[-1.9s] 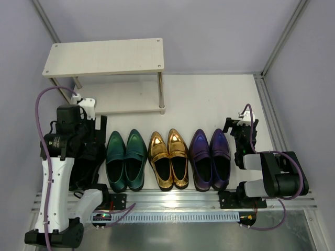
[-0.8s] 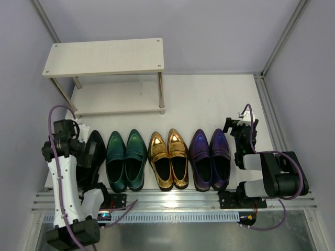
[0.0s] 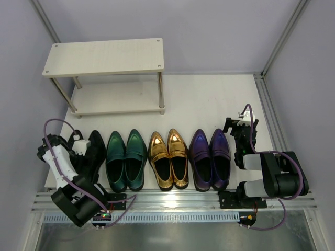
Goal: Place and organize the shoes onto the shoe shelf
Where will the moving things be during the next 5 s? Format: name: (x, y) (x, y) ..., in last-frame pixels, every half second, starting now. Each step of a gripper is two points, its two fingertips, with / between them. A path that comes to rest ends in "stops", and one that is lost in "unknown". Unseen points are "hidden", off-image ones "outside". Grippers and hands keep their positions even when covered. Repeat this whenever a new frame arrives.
black loafer: (73, 159) (69, 152) (62, 139) (51, 127) (41, 105) (31, 84) (40, 63) (42, 52) (41, 37) (48, 36) (54, 42)
black loafer: (92, 159) (91, 155) (87, 143) (81, 126) (70, 101) (58, 76) (63, 57) (64, 46) (65, 34) (74, 36) (81, 43)
left gripper: (77, 168)/(84, 168) (76, 163)/(82, 163) (72, 152)/(78, 153) (66, 139)/(73, 139) (57, 121)/(64, 119) (48, 102)/(56, 99) (52, 80)/(60, 77) (53, 67)/(60, 65) (53, 57)/(61, 55) (60, 55)/(67, 54) (65, 58)/(72, 57)

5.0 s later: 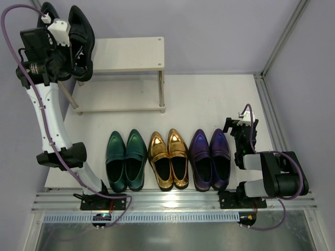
black loafer: (54, 41) (51, 43) (53, 50) (53, 54) stops
black loafer: (81, 43) (78, 43) (79, 48) (79, 51) stops
left gripper: (65, 58)/(72, 58) (63, 58)/(71, 56) (51, 39)/(67, 37) (53, 53)/(75, 51) (81, 106)/(102, 104) (100, 121)/(120, 121) (102, 112)/(121, 108) (103, 116)/(120, 108) (117, 116)/(134, 108) (115, 119)/(141, 111) (115, 135)/(138, 129)

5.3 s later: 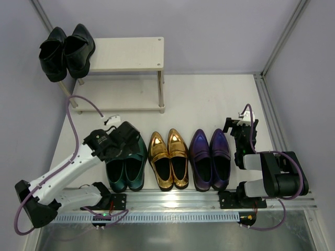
green loafer: (116, 162) (116, 162) (115, 162) (120, 149) (134, 123) (148, 75) (110, 37) (95, 34) (97, 31) (94, 28) (101, 29)
green loafer: (136, 160) (136, 160) (136, 160) (146, 148) (167, 125) (183, 90) (155, 58) (138, 50) (143, 40) (139, 31) (143, 32)
left gripper: (116, 146)/(136, 142) (118, 167)/(134, 166) (122, 168)/(129, 167) (130, 155)/(136, 156) (146, 132)/(153, 135) (155, 97)/(163, 101) (121, 65)/(130, 68) (111, 56)/(120, 58) (113, 51)/(121, 54) (110, 49)/(118, 51) (113, 50)/(122, 52)

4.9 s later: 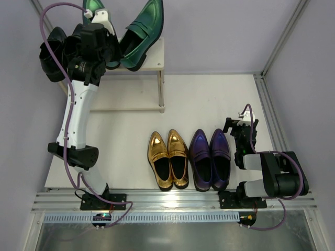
green loafer: (101, 29) (103, 29) (112, 44) (114, 47) stops
green loafer: (142, 32) (143, 32) (144, 45) (144, 48) stops
gold loafer: (160, 161) (160, 161) (160, 161) (160, 161) (160, 161) (160, 161) (160, 161) (160, 161) (153, 158) (125, 145) (96, 128)
gold loafer: (178, 159) (178, 159) (178, 159) (178, 159) (178, 159) (178, 159) (178, 159) (178, 159) (172, 156) (146, 143) (117, 123)
left gripper: (113, 50)/(121, 52) (113, 50)/(122, 52) (107, 31)/(117, 27) (99, 26)/(115, 19) (96, 53)/(112, 44) (137, 118)/(154, 112) (162, 151)/(181, 145) (164, 165)/(179, 164) (161, 165)/(167, 165) (134, 156)/(140, 156) (108, 134)/(114, 132)

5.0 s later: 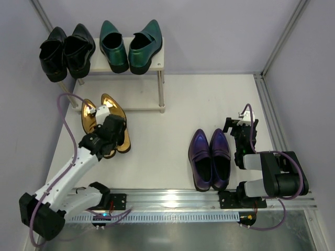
black loafer: (79, 51) (80, 49) (80, 49) (78, 46) stops
gold loafer: (96, 129) (103, 114) (95, 99) (90, 92) stops
gold loafer: (117, 123) (121, 111) (115, 98) (108, 91) stops
left gripper: (108, 135)/(114, 133) (109, 115)/(115, 115) (102, 106)/(107, 106) (97, 97)/(102, 97) (95, 94)/(101, 94) (90, 86)/(103, 84) (86, 82)/(107, 78) (144, 110)/(165, 110) (190, 139)/(208, 137) (202, 154)/(222, 154) (206, 166)/(224, 167)

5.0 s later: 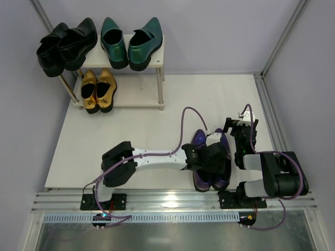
purple loafer: (200, 160) (200, 160) (200, 160) (200, 161) (198, 164) (164, 153) (116, 130) (121, 108) (122, 93) (124, 86) (126, 85)
purple loafer: (221, 159) (221, 159) (222, 159) (220, 161) (217, 170) (184, 157) (139, 127) (143, 107) (145, 92) (145, 86) (145, 85)
left gripper: (206, 166)/(224, 167) (207, 169)/(220, 170) (208, 169)/(220, 170) (205, 169)/(222, 171) (201, 174)/(210, 177) (169, 164)/(174, 166) (125, 141)/(132, 141) (129, 116)/(135, 116) (131, 96)/(137, 97) (131, 88)/(138, 89) (125, 83)/(139, 82)

